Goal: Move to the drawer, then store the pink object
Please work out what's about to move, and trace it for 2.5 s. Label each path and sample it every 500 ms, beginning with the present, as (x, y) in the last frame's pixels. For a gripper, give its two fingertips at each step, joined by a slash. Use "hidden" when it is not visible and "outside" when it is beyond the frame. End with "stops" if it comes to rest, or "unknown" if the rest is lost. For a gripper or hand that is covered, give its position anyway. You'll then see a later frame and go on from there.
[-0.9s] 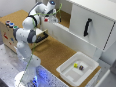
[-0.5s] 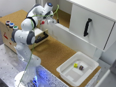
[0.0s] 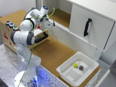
pink-red block: (39, 27) (37, 30) (36, 32) (36, 33) stops
gripper: (41, 25)/(38, 26) (38, 28)/(36, 29) (38, 29)/(36, 30) (38, 28)/(33, 30) (39, 24)/(33, 26) (43, 24)/(37, 25)

